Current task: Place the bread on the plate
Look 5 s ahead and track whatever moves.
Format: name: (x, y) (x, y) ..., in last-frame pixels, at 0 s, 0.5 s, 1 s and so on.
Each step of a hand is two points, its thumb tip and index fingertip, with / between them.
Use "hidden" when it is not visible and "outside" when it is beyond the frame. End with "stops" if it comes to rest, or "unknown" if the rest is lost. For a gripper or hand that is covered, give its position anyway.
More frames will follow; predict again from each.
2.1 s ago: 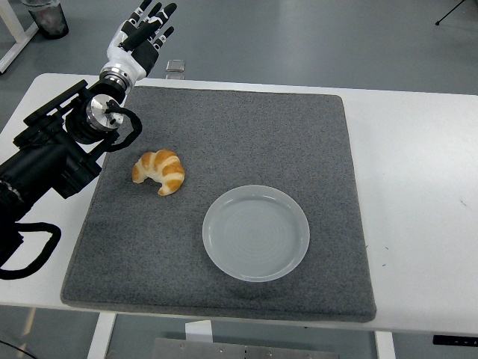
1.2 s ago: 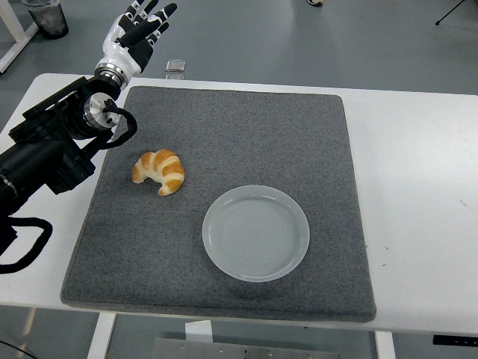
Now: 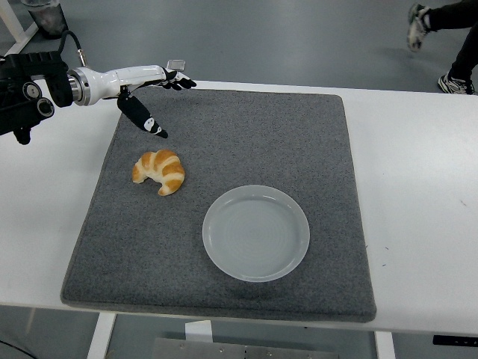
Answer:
croissant: (161, 171) (161, 171) (161, 171) (161, 171) (161, 170) (162, 165) (162, 152) (170, 98) (188, 39) (246, 61) (281, 135)
black and white robot hand: (166, 136)/(195, 85) (143, 173)/(187, 131) (144, 181)/(186, 140) (159, 187)/(197, 148) (161, 188)/(197, 153) (160, 182)/(190, 160) (162, 167)/(185, 150) (170, 114)/(195, 95) (187, 58)/(216, 35) (241, 82)/(279, 59) (272, 152)/(313, 138)

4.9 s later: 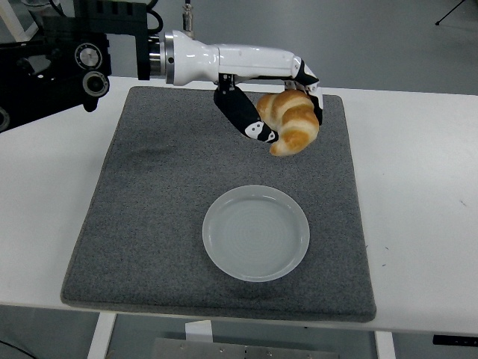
croissant: (287, 121) (261, 185) (241, 217) (240, 221) (252, 223) (253, 221) (253, 225) stops
black and white robot hand: (277, 138)/(320, 123) (252, 201)/(288, 193) (233, 231)/(265, 228) (233, 235)/(263, 232) (245, 236)/(275, 233) (244, 234)/(280, 228) (243, 238)/(305, 215) (267, 213)/(328, 175) (284, 149)/(323, 91) (279, 47)/(271, 0) (250, 21)/(227, 0)

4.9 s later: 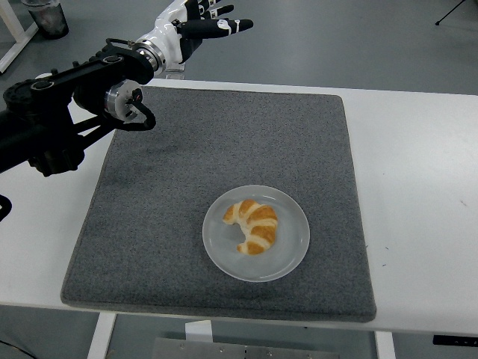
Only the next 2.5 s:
black and white robot hand: (252, 24)/(229, 0) (242, 15)/(217, 0) (221, 26)/(197, 0) (179, 25)/(155, 3) (140, 27)/(114, 10) (140, 23)/(114, 6)

